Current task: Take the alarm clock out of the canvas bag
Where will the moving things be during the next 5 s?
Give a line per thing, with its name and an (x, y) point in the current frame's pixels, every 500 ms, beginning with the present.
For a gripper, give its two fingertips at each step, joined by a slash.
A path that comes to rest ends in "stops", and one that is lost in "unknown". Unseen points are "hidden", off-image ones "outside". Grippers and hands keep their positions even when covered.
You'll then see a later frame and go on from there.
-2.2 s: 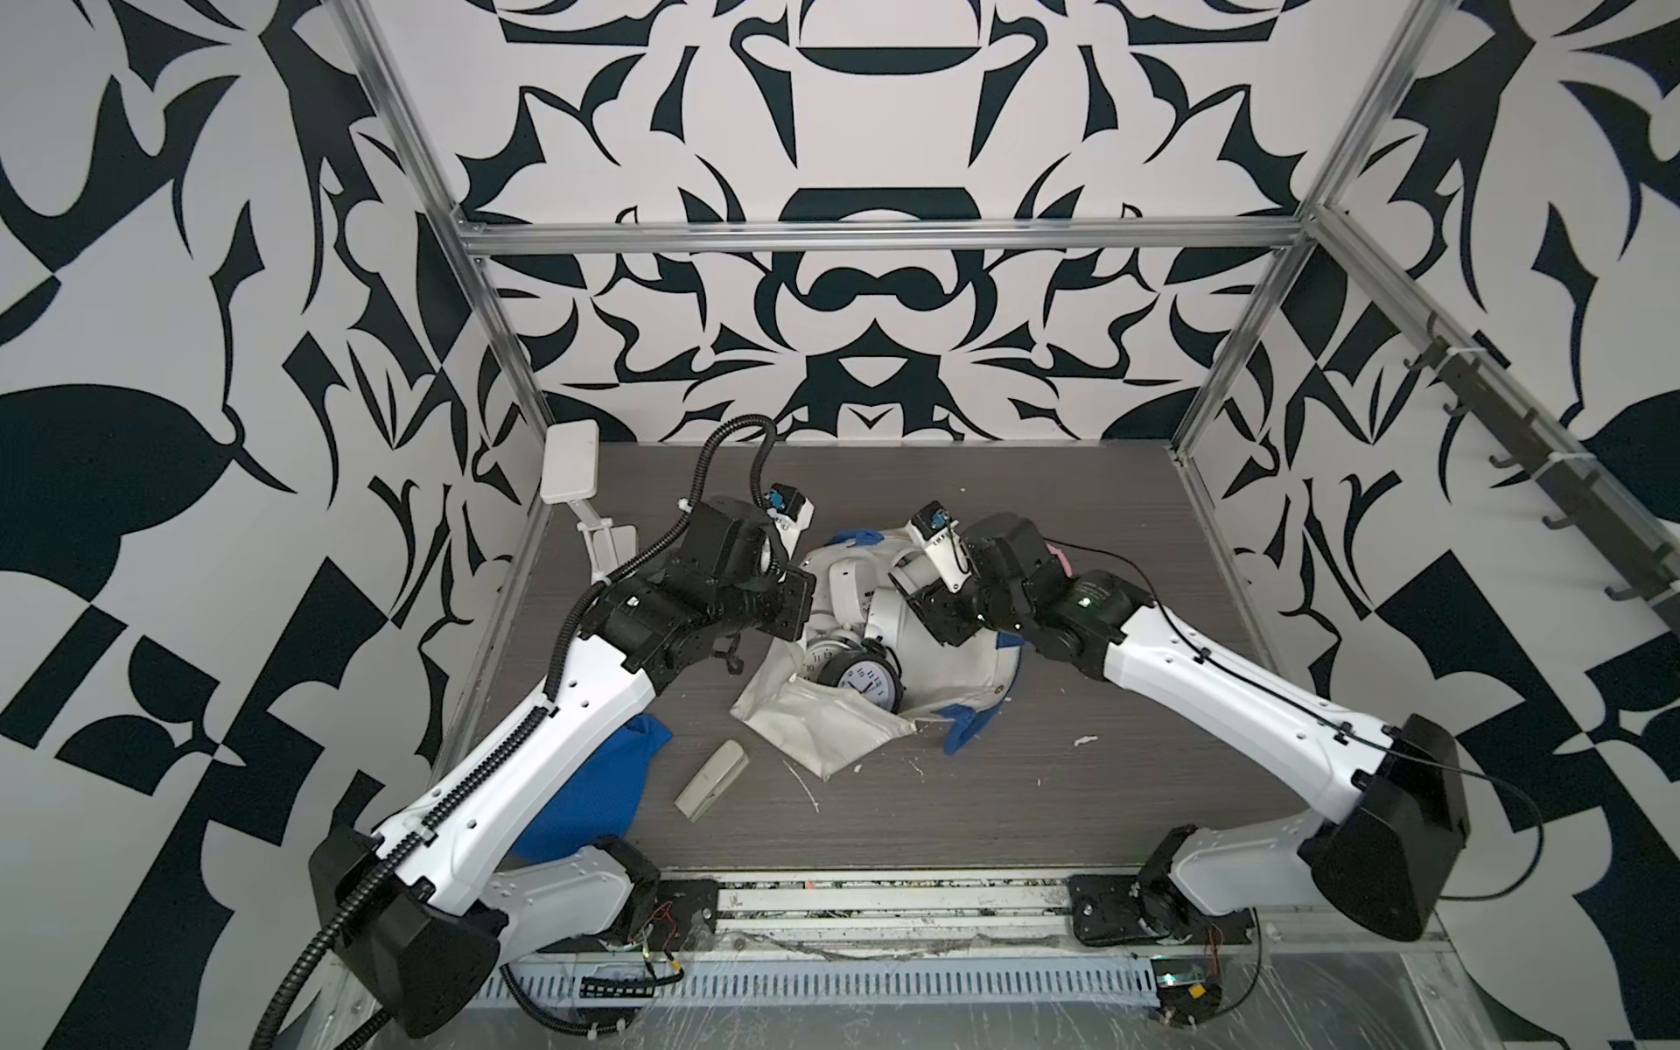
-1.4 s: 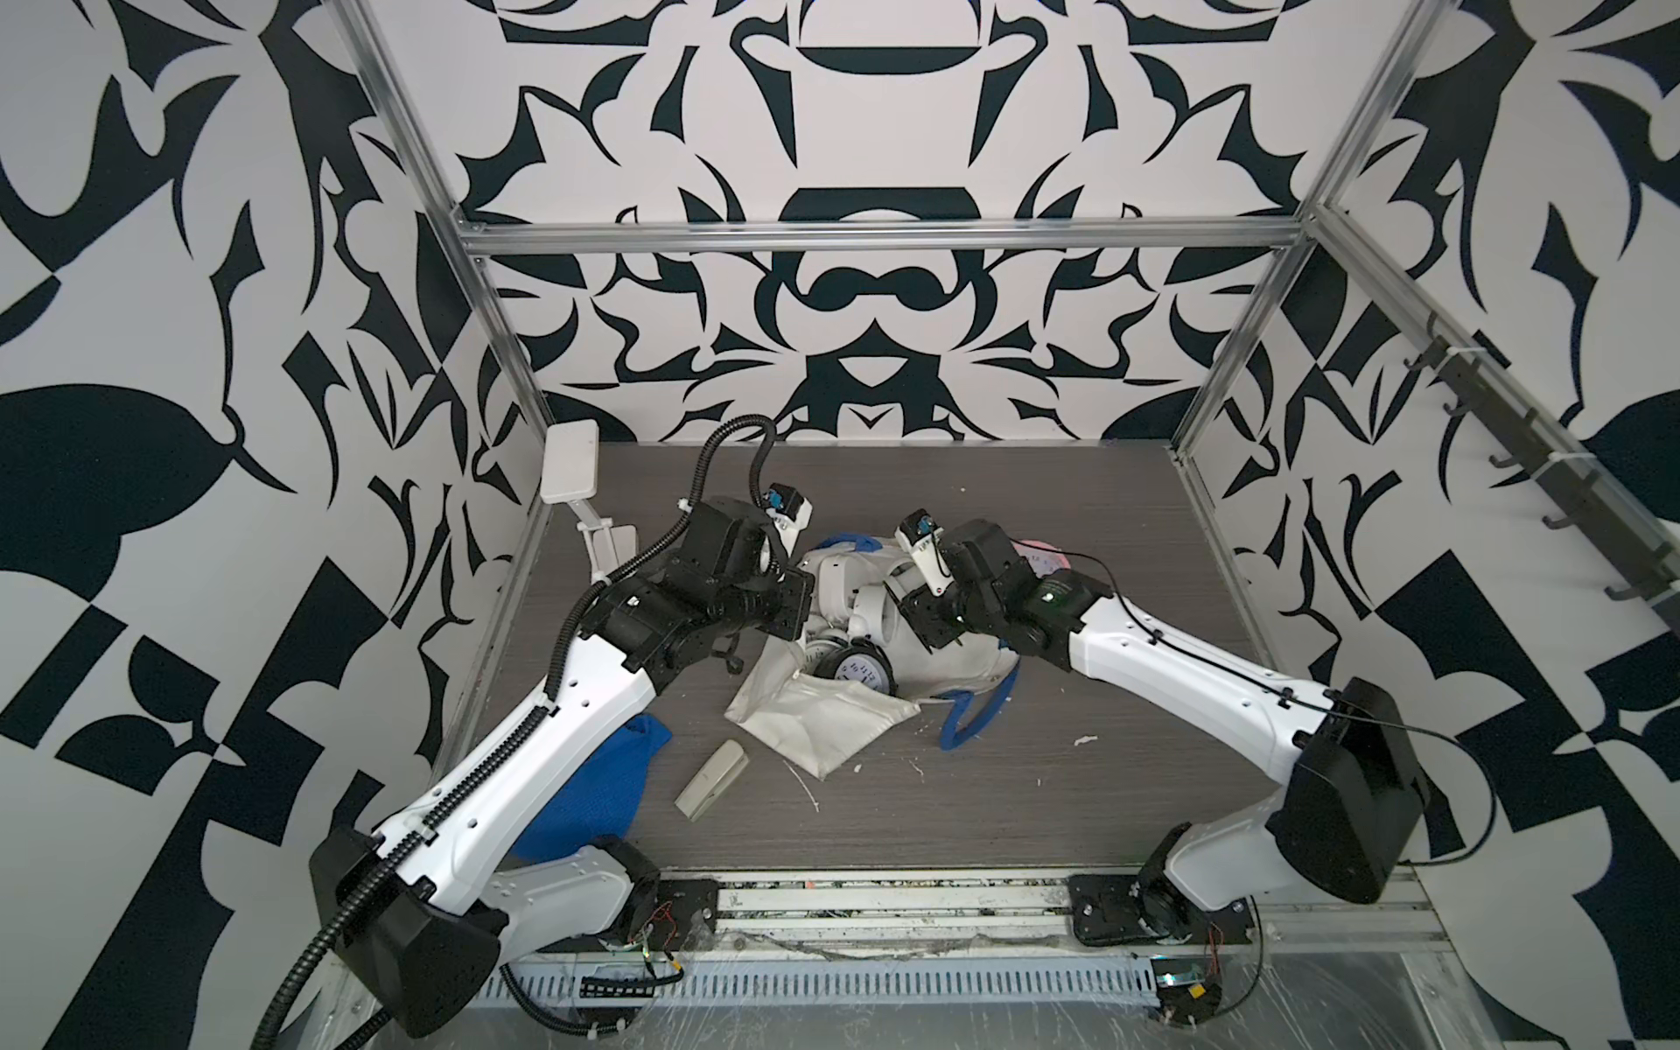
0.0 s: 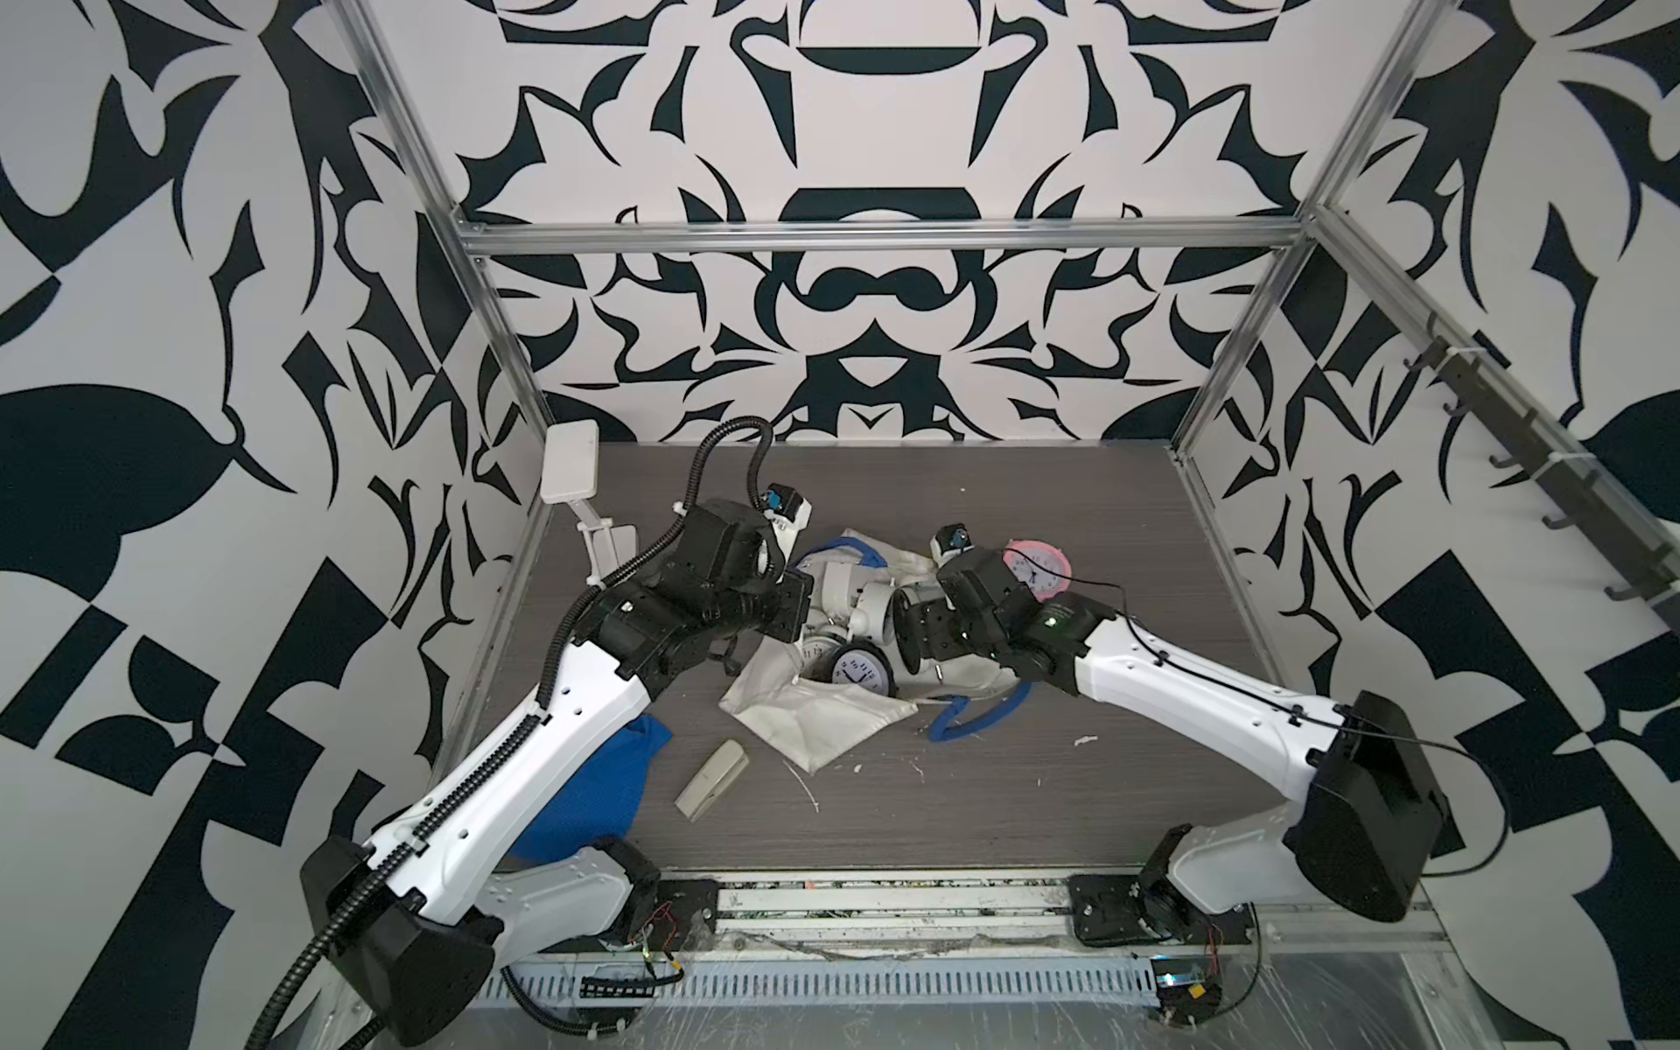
cream canvas bag with blue handles: (856, 656) (856, 656) (856, 656) (854, 655) (834, 645) (819, 639) stops
large silver twin-bell alarm clock: (885, 614) (888, 617) (891, 618) (909, 623) (958, 618) hidden hidden (1047, 668) (1052, 673) stops
small white alarm clock: hidden hidden hidden (869, 614) (848, 607) (829, 600) (823, 598) stops
black twin-bell alarm clock: (856, 672) (856, 672) (856, 672) (854, 672) (830, 665) (810, 658) (805, 655) stops
white square alarm clock: (837, 588) (837, 588) (840, 589) (843, 589) (820, 579) (800, 573) (793, 572) stops
white twin-bell alarm clock: (816, 640) (816, 640) (816, 640) (815, 640) (793, 635) (775, 629) stops
left gripper: (801, 619)/(795, 627) (798, 622)/(793, 630) (797, 622)/(792, 630) (792, 618)/(787, 625) (771, 607)/(766, 615) (749, 597)/(744, 605) (740, 594)/(735, 602) stops
right gripper: (895, 646)/(890, 604) (899, 648)/(894, 606) (902, 650)/(896, 608) (915, 653)/(910, 612) (964, 652)/(955, 616) (1042, 665)/(1028, 627) (1049, 677)/(1037, 640) (1025, 687)/(1018, 652) (1026, 698)/(1024, 660) stops

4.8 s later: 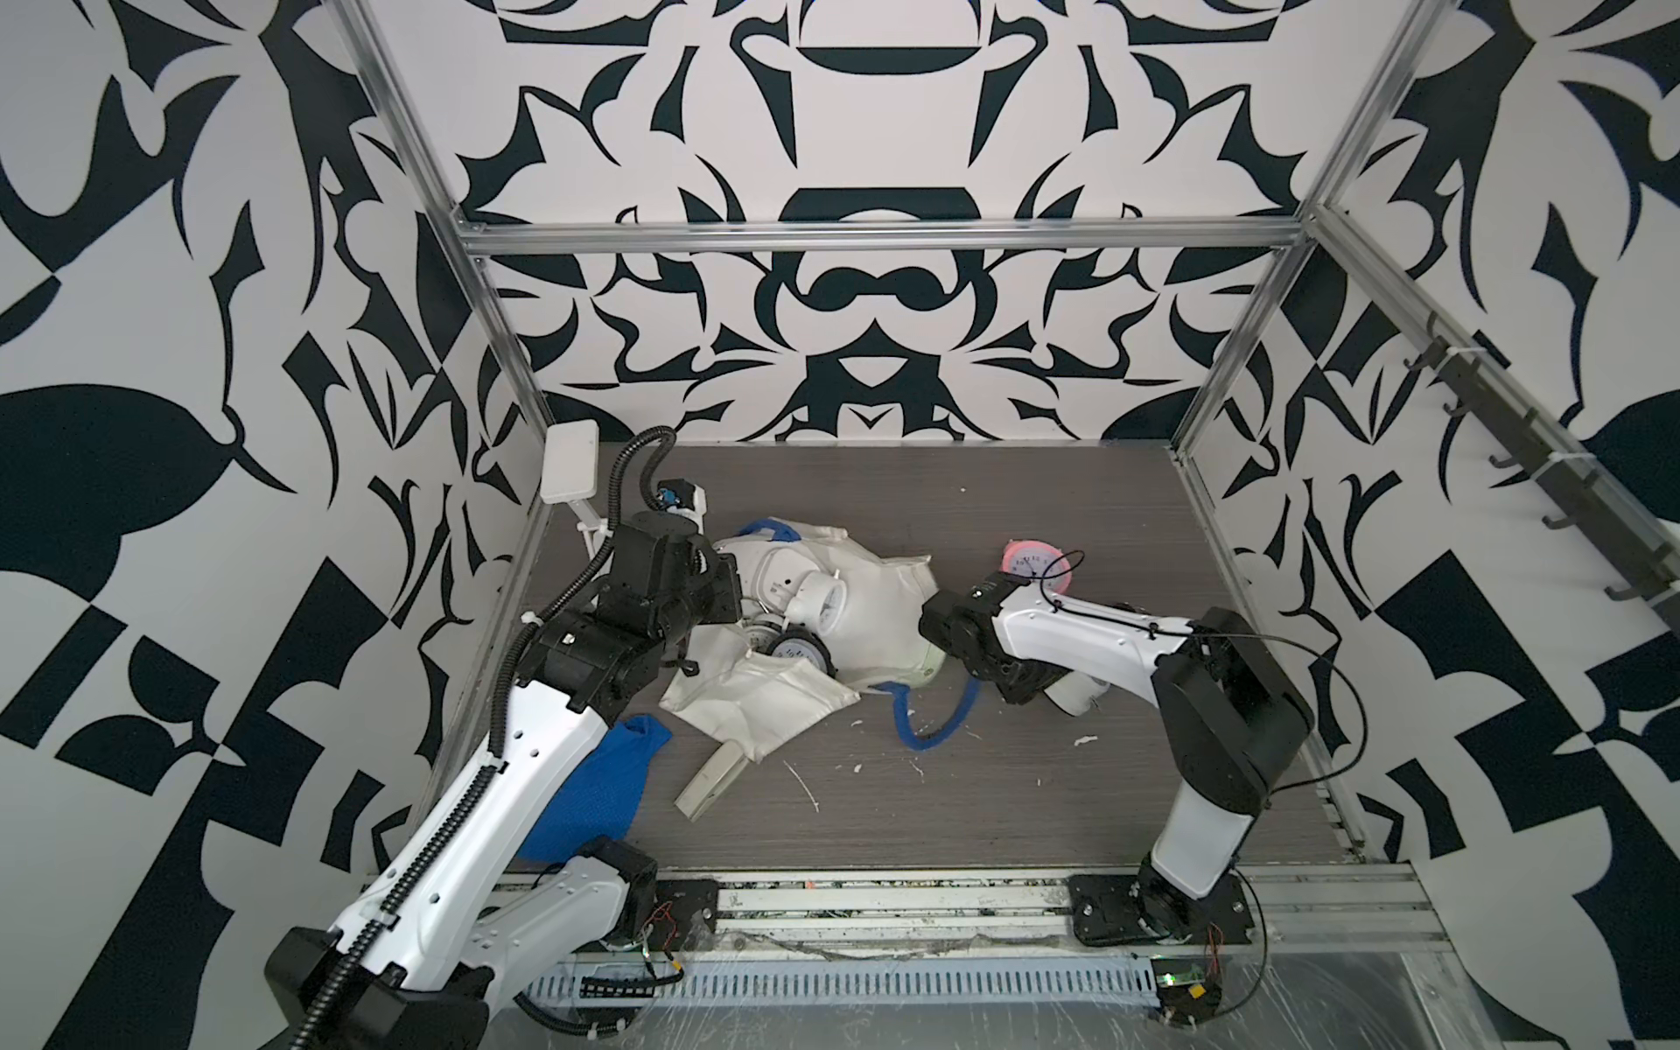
left gripper: (732, 604)/(727, 612) (732, 604)/(727, 612) (732, 604)/(727, 612) (732, 604)/(727, 612) (732, 604)/(727, 612) (732, 604)/(727, 612) (732, 604)/(727, 612) (732, 604)/(727, 612) (736, 602)/(731, 610) (754, 591)/(748, 599) (768, 580)/(762, 590)
right gripper: (1032, 693)/(1037, 656) (1029, 691)/(1034, 654) (1020, 690)/(1029, 654) (1013, 690)/(1024, 654) (1007, 693)/(1021, 656) (1002, 696)/(1018, 657) (994, 694)/(1016, 658) (990, 682)/(1016, 654) (977, 658)/(962, 617) (915, 654)/(882, 619) (855, 656)/(830, 628)

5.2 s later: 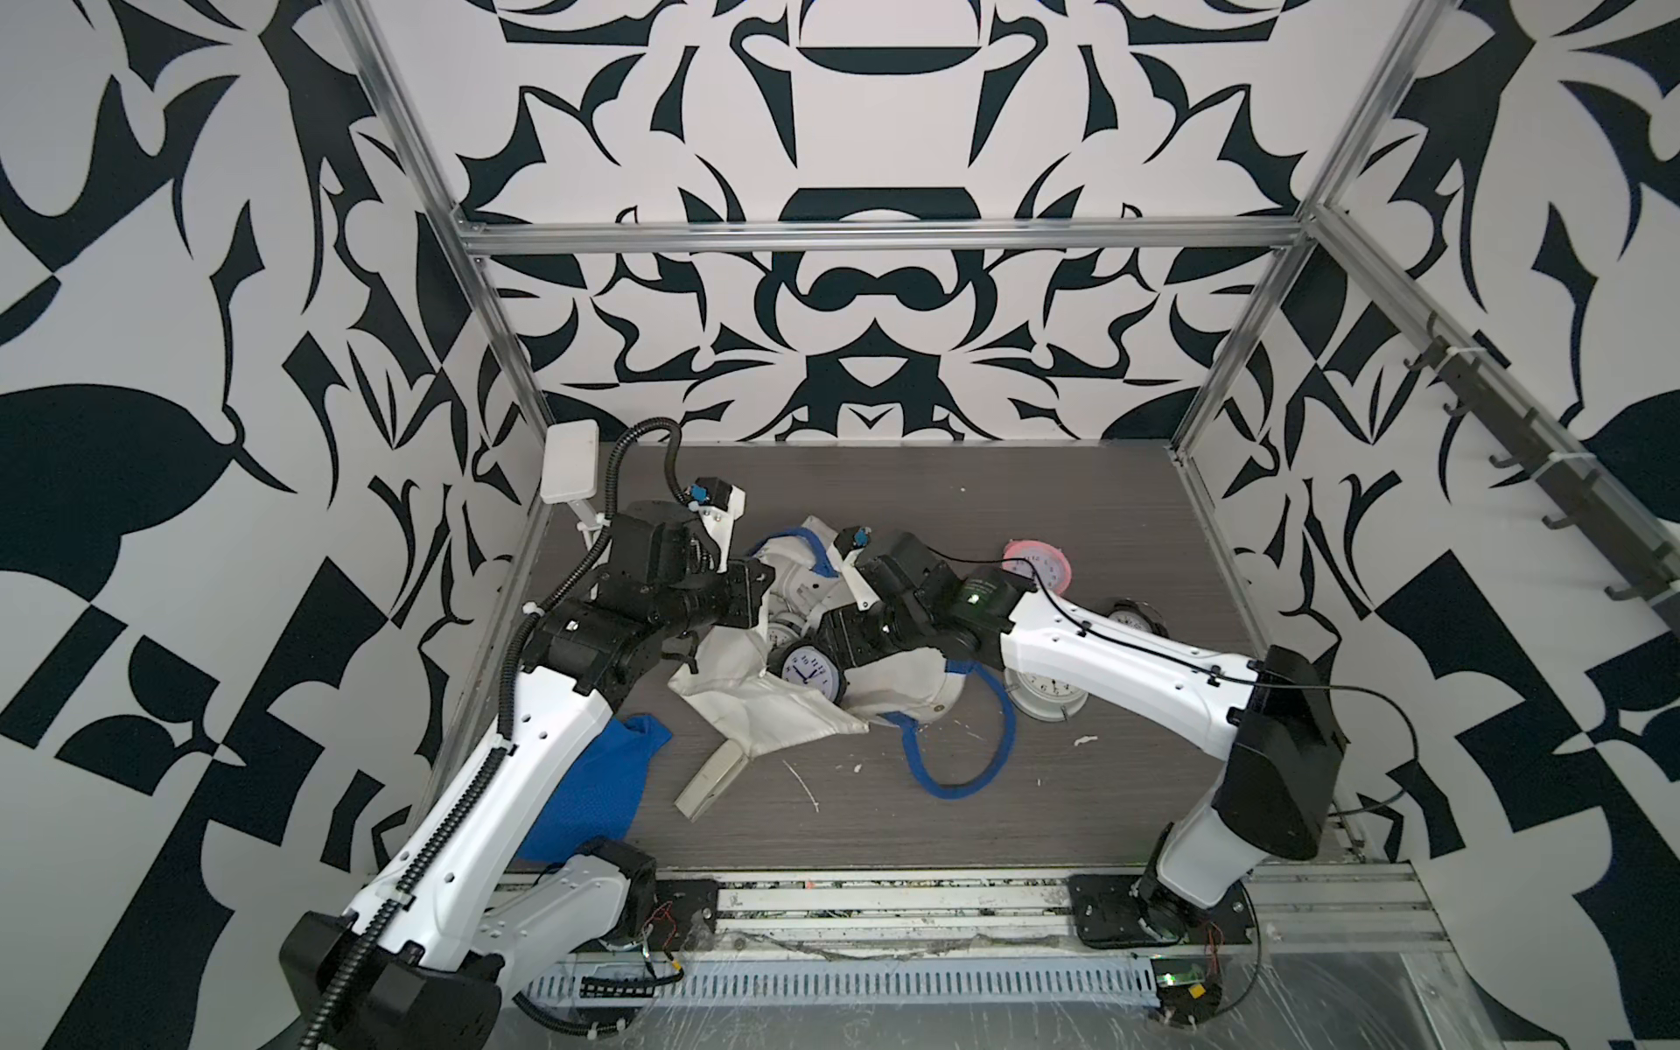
black twin-bell alarm clock: (809, 672) (812, 675) (812, 671) (809, 662) (810, 660) (811, 662) (814, 666) (817, 656) (826, 648) (836, 643) (853, 643)
right gripper: (827, 656)/(806, 633) (837, 660)/(818, 634) (833, 671)/(815, 639) (812, 667)/(794, 633) (816, 671)/(796, 636) (830, 682)/(809, 646) (831, 642)/(818, 605) (811, 622)/(800, 588) (811, 614)/(796, 582) (817, 610)/(799, 578) (840, 615)/(824, 582)

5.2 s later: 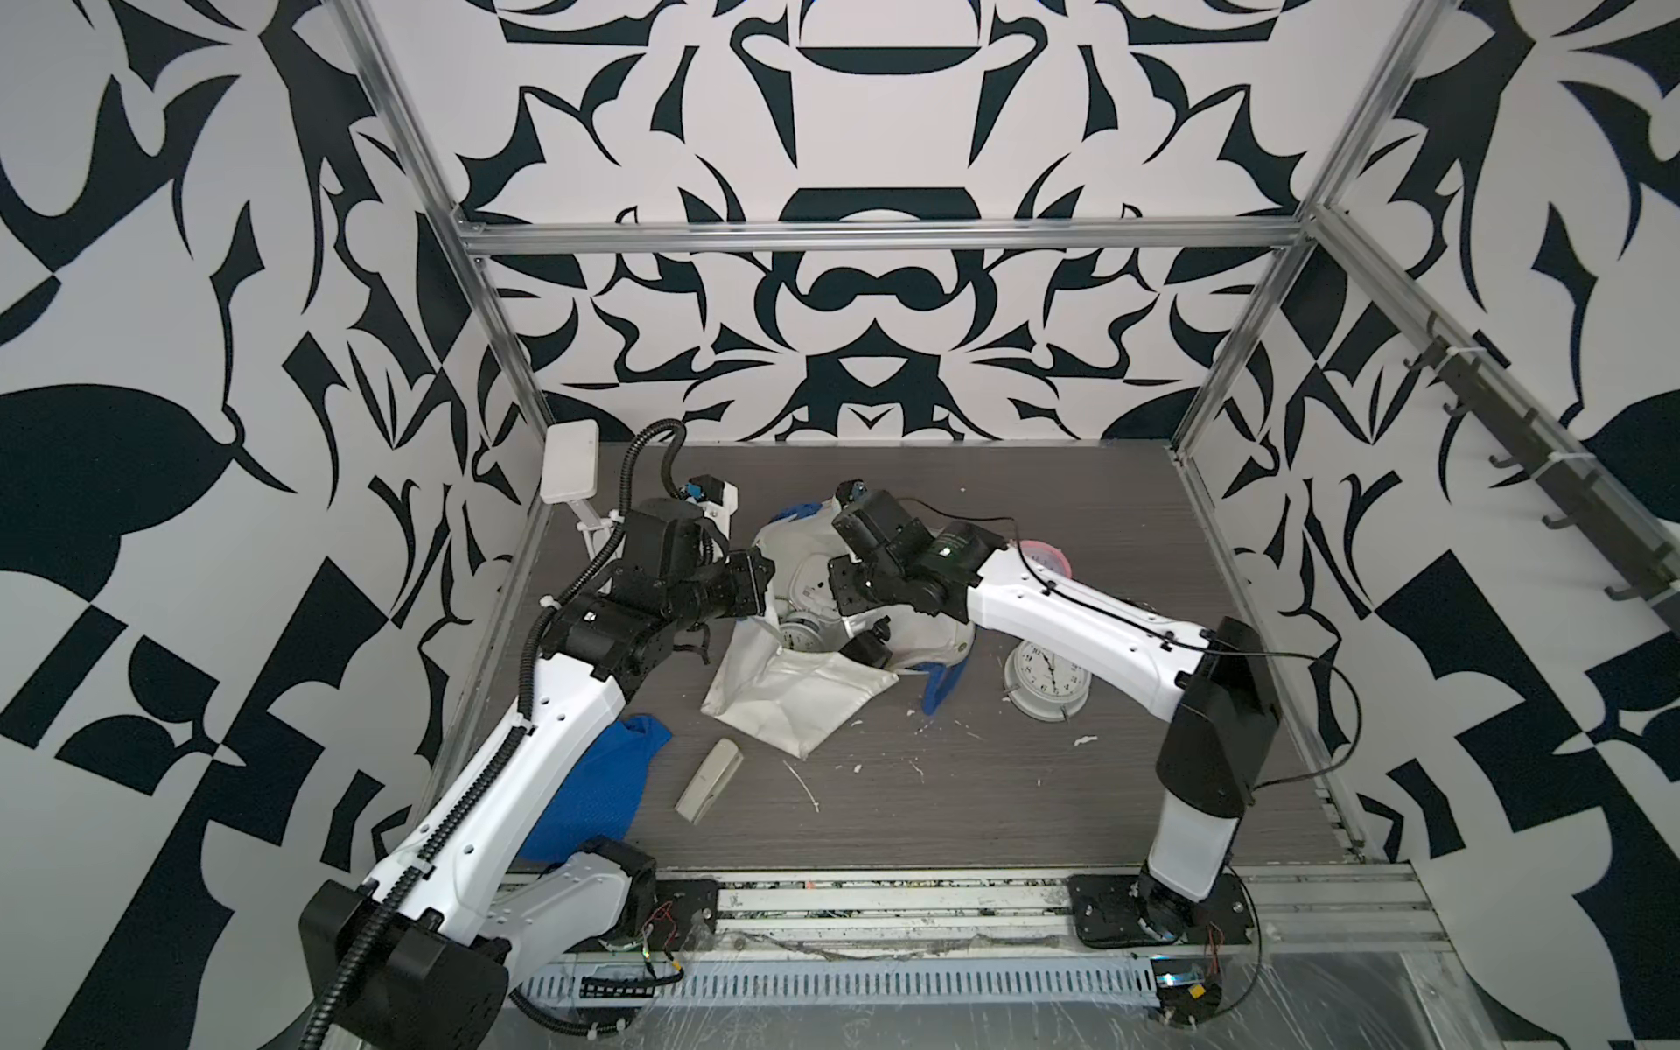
black twin-bell alarm clock: (858, 643) (848, 639) (837, 634) (827, 630) (823, 628) (822, 627) (822, 627) (818, 627) (814, 626) (807, 624) (789, 623)
white square alarm clock: (811, 580) (809, 583) (808, 585) (806, 588) (804, 588) (803, 588) (803, 588) (801, 586) (798, 584) (791, 582) (768, 581)
white twin-bell alarm clock: (803, 627) (799, 629) (794, 631) (790, 633) (790, 633) (790, 633) (790, 633) (784, 630) (777, 627) (768, 624) (751, 623)
left gripper: (774, 567)/(769, 577) (773, 568)/(768, 578) (773, 569)/(767, 579) (772, 570)/(766, 580) (772, 570)/(766, 580) (772, 570)/(766, 580) (772, 570)/(766, 580) (761, 577)/(756, 587) (748, 586)/(743, 596) (735, 594)/(730, 604) (724, 598)/(719, 608)
right gripper: (848, 617)/(832, 583) (849, 621)/(833, 587) (850, 626)/(834, 591) (850, 630)/(835, 596) (848, 630)/(833, 598) (850, 632)/(834, 601) (855, 635)/(839, 603) (895, 623)/(879, 588) (945, 608)/(927, 567) (980, 588)/(967, 548) (960, 551)/(973, 531)

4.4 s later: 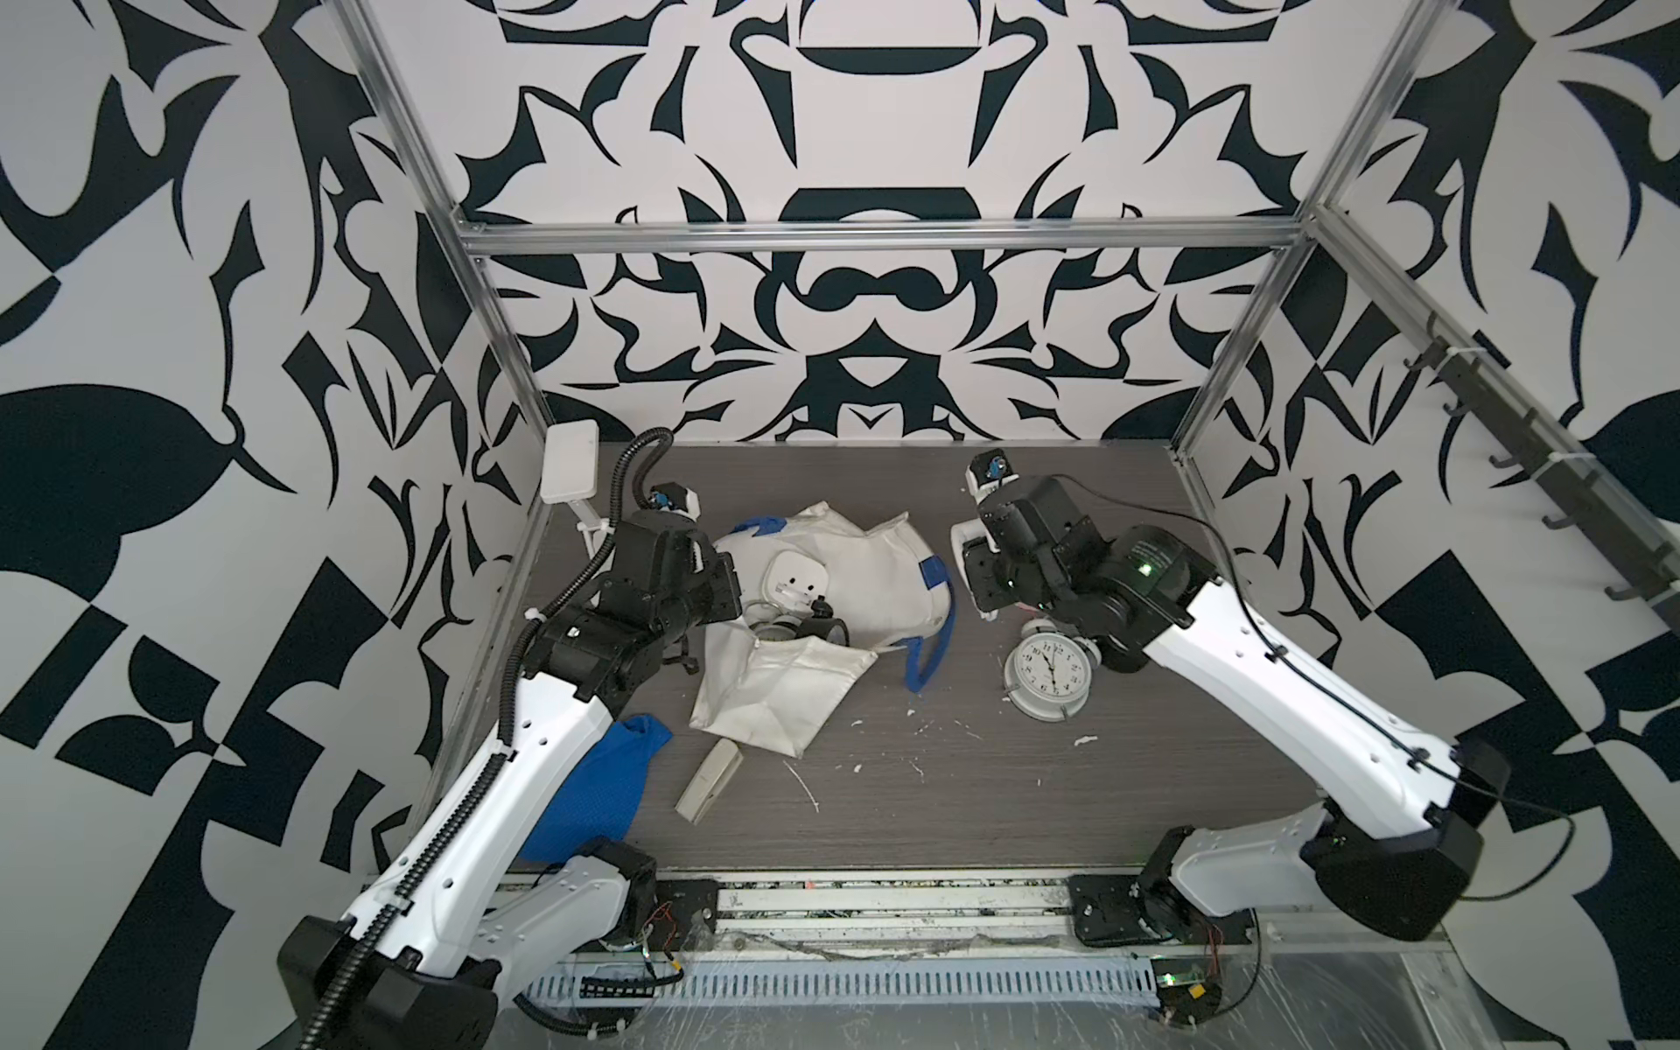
white square alarm clock: (795, 583) (773, 581) stops
right gripper: (984, 596)/(966, 551) (964, 558)/(972, 534) (949, 550)/(969, 533) (944, 559)/(965, 540) (949, 566)/(970, 545) (952, 567)/(973, 546) (949, 572)/(974, 549) (946, 577)/(974, 551) (942, 579)/(974, 553) (940, 575)/(974, 550) (941, 563)/(966, 538)

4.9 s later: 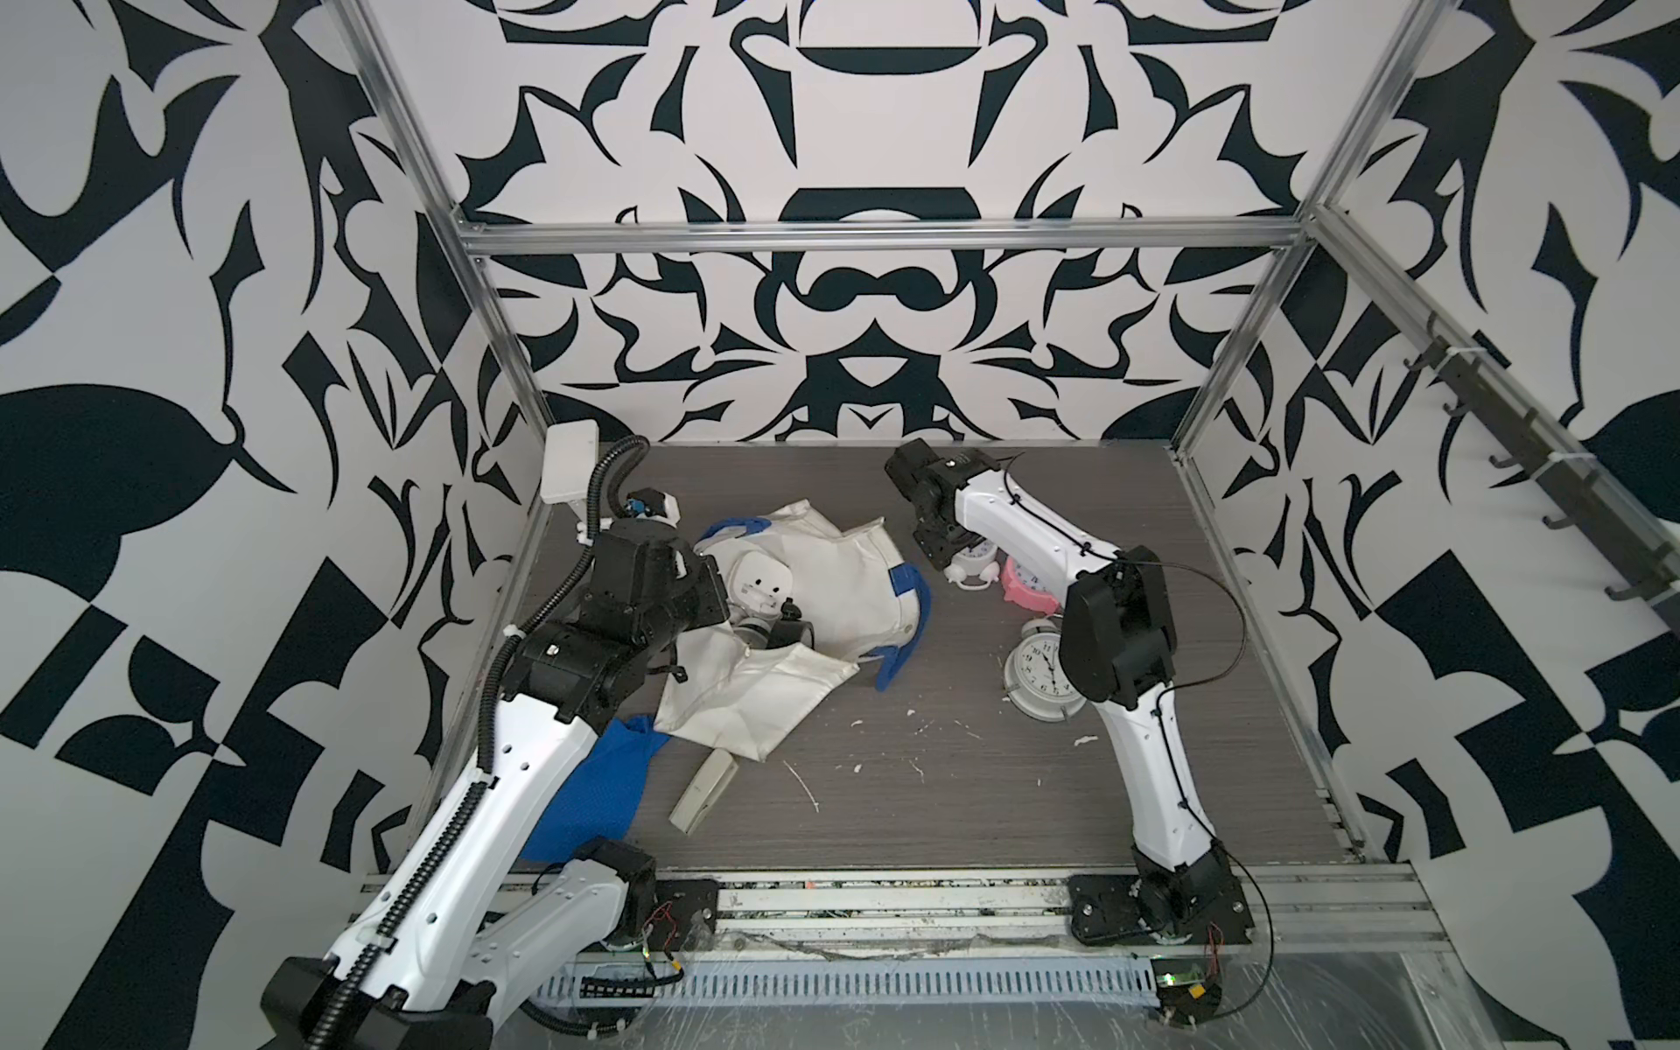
cream canvas bag with blue handles: (788, 627) (798, 626) (817, 648) (831, 670) (824, 652) (813, 630) stops
black twin-bell alarm clock: (780, 627) (790, 633) (816, 674) (840, 714) (840, 698) (840, 679) (840, 674) (836, 668) (828, 660) (830, 653) (835, 648)
white square alarm clock: (759, 583) (772, 581) (819, 603) (864, 628) (863, 614) (861, 595) (861, 593) stops
white twin-bell alarm clock: (743, 627) (755, 629) (777, 639) (798, 646) (799, 634) (795, 619) (795, 616) (795, 611) (793, 605) stops
left gripper: (722, 601)/(717, 612) (744, 587)/(739, 598) (776, 570)/(770, 581) (799, 552)/(794, 562) (796, 536)/(790, 546) (789, 522)/(783, 532) (793, 519)/(788, 530) stops
right gripper: (940, 562)/(971, 538) (947, 567)/(944, 538) (945, 599)/(922, 572) (941, 662)/(905, 635) (904, 707)/(872, 669) (838, 721)/(833, 677) (839, 697)/(837, 657) (828, 699)/(833, 658) (814, 694)/(828, 657) (813, 681)/(830, 644) (817, 669)/(835, 632)

